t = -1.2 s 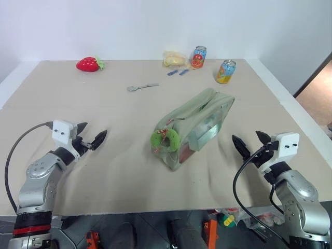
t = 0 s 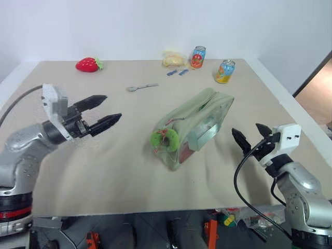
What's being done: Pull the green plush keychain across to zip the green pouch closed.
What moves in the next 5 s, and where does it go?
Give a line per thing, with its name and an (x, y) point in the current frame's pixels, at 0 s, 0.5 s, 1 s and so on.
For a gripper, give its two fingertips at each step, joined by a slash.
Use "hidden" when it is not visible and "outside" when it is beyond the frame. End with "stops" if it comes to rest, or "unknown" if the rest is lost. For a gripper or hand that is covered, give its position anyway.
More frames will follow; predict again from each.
green zipper pouch: (193, 128) (191, 128) (192, 127) (190, 126) (177, 125) (165, 126) (164, 126) (163, 126) (161, 126) (160, 127) (158, 128)
green plush keychain: (165, 140) (163, 140) (163, 140) (160, 137) (137, 123) (119, 115) (119, 113) (117, 110) (123, 94) (136, 97) (148, 100)
left gripper: (107, 96)/(122, 114) (135, 117)/(143, 139) (144, 118)/(152, 142) (141, 115)/(151, 139) (129, 110)/(141, 131) (112, 109)/(127, 125) (111, 113)/(124, 124) (114, 111)/(120, 115) (118, 98)/(121, 101) (113, 108)/(120, 116) (107, 117)/(119, 132)
right gripper: (256, 123)/(232, 128) (254, 56)/(236, 82) (230, 81)/(222, 103) (221, 93)/(216, 106) (213, 105)/(209, 111) (202, 115)/(198, 120) (201, 115)/(198, 120) (200, 115)/(196, 120) (198, 116)/(195, 120) (197, 116)/(193, 121) (195, 117)/(191, 122)

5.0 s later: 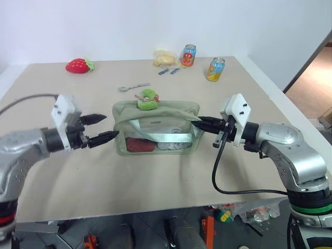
green zipper pouch: (158, 128) (158, 127) (159, 127) (162, 129) (162, 128) (163, 128) (163, 128) (165, 126) (171, 124) (168, 122) (166, 122)
green plush keychain: (148, 100) (147, 98) (147, 97) (149, 98) (149, 98) (149, 100) (150, 98) (169, 90) (230, 118) hidden hidden
left gripper: (107, 117)/(119, 132) (119, 118)/(125, 124) (125, 118)/(127, 120) (127, 120)/(128, 121) (127, 120)/(129, 121) (128, 119)/(130, 121) (128, 119)/(130, 120) (130, 116)/(132, 117) (134, 112)/(136, 114) (133, 112)/(135, 114) (122, 109)/(134, 117)
right gripper: (195, 117)/(191, 122) (195, 117)/(189, 125) (177, 101)/(171, 116) (152, 83)/(147, 104) (146, 95)/(142, 110) (148, 100)/(143, 108) (147, 95)/(143, 104) (168, 87)/(164, 92) (228, 113)/(226, 117) (216, 124)/(214, 126) (220, 108)/(210, 119)

